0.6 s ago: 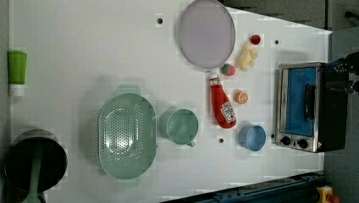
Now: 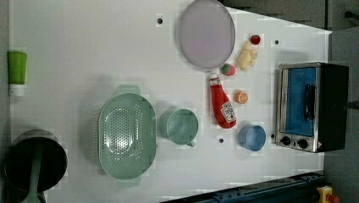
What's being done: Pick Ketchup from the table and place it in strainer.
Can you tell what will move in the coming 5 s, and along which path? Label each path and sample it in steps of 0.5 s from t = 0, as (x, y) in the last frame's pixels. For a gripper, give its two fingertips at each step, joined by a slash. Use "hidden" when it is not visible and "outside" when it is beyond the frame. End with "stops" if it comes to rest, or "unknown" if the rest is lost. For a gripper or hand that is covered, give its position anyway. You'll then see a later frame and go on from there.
red plush ketchup bottle: (223, 104) (223, 104) (223, 104) (223, 104) (223, 103) (224, 102) (225, 100) (242, 96) (250, 97) (192, 119) (147, 133)
black robot gripper: (345, 105)/(357, 105) (312, 107)/(327, 107) (279, 109)/(296, 109) (246, 110)/(265, 110) (228, 114)/(249, 113) (214, 117)/(234, 115) (216, 116)/(227, 115) (232, 115)/(243, 114) (237, 119)/(249, 120) (178, 143)/(191, 144) (132, 158)/(147, 158)

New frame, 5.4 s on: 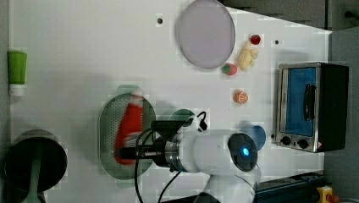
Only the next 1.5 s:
red plush ketchup bottle: (130, 130) (122, 135) stops
black robot gripper: (115, 152)/(136, 152) (132, 135)/(157, 138) (193, 100)/(218, 109) (293, 90)/(304, 111)

